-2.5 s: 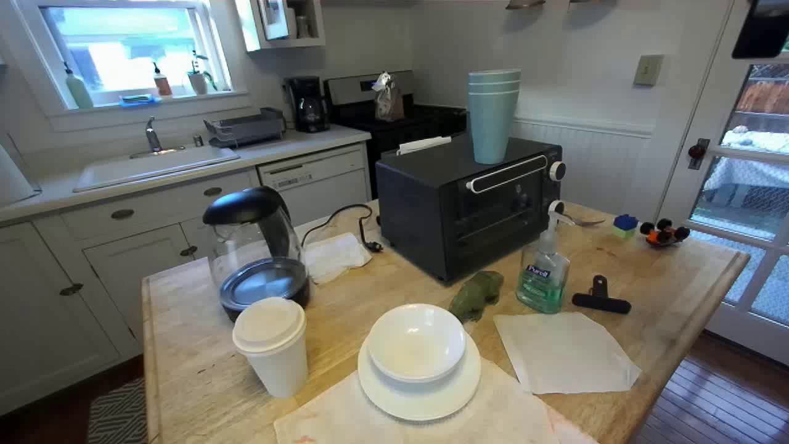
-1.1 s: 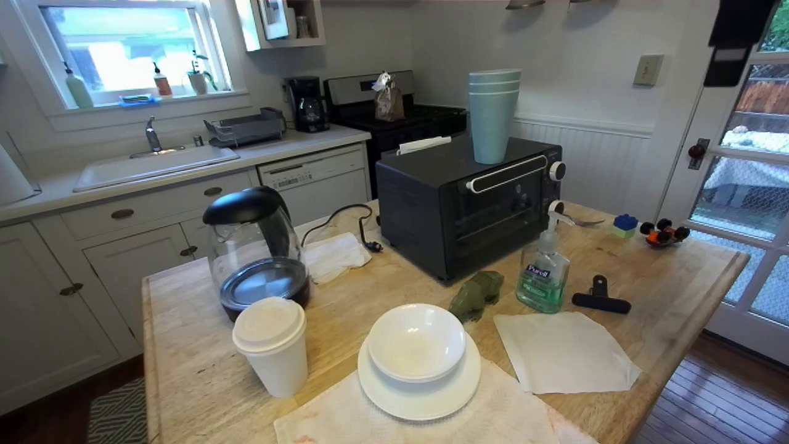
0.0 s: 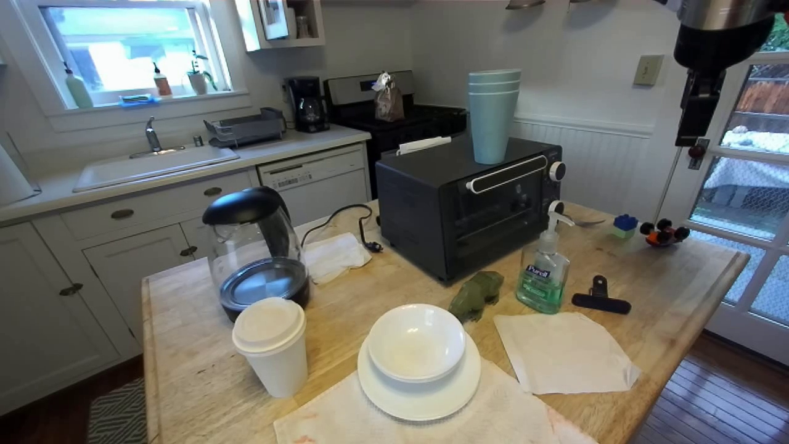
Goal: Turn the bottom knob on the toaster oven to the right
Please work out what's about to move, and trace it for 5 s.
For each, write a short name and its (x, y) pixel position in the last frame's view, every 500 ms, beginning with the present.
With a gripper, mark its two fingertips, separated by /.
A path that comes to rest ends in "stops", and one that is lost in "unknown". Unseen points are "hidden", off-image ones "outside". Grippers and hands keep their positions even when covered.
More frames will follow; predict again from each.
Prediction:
gripper: (692, 98)/(683, 141) (692, 104)/(683, 147) (660, 147)/(646, 181) (648, 190)/(638, 220) (661, 188)/(647, 219) (646, 193)/(629, 225) (613, 201)/(594, 230) (584, 197)/(566, 225) (573, 196)/(556, 224) (567, 200)/(553, 225) (563, 201)/(551, 222)

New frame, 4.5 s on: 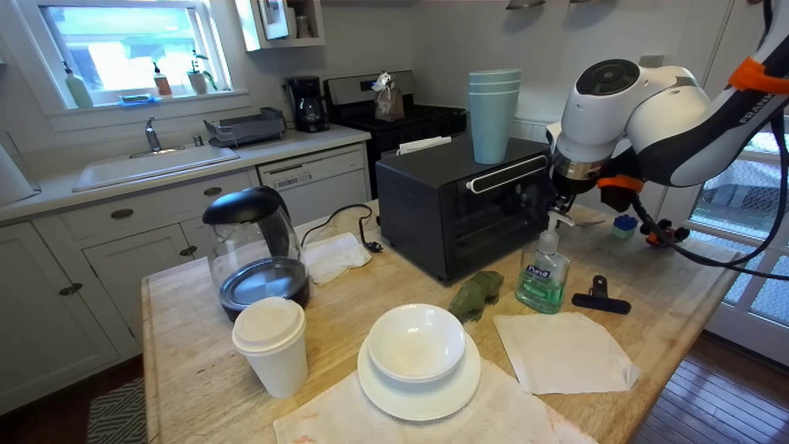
gripper: (567, 200)/(552, 225) (563, 201)/(551, 222) (560, 206)/(552, 220) (561, 206)/(551, 220) (562, 208)/(550, 220) (562, 210)/(549, 220) (564, 212)/(550, 220) (577, 214)/(552, 227) (578, 204)/(553, 223) (575, 194)/(554, 218) (574, 190)/(554, 216)

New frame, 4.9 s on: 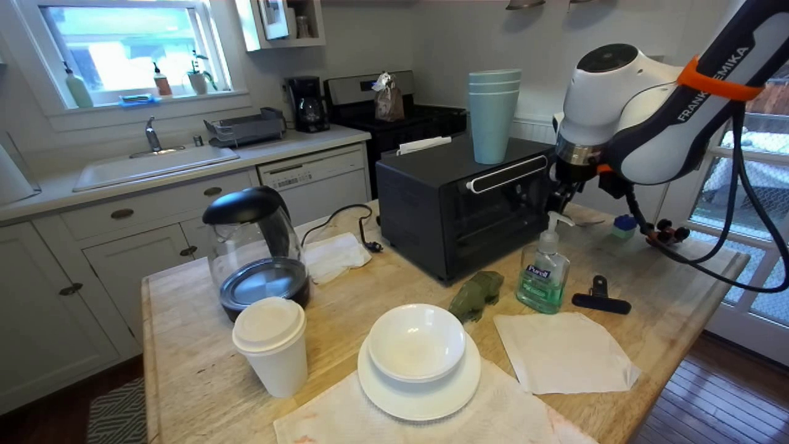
gripper: (574, 191)/(554, 217) (573, 184)/(556, 213) (585, 197)/(567, 229) (574, 198)/(557, 231) (567, 201)/(555, 227) (560, 202)/(550, 223) stops

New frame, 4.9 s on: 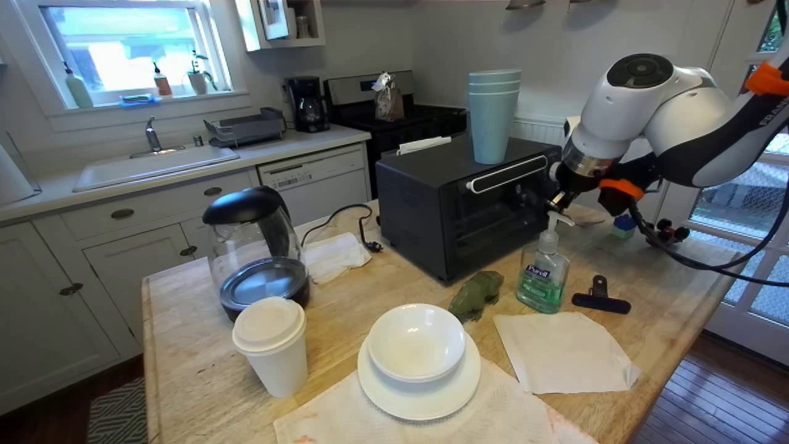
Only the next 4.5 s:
gripper: (561, 207)/(549, 219) (561, 208)/(548, 218) (561, 209)/(548, 218) (575, 211)/(553, 224) (582, 205)/(553, 222) (589, 190)/(559, 208) (602, 174)/(571, 193) (609, 164)/(578, 183) (621, 152)/(590, 171) (629, 141)/(598, 160)

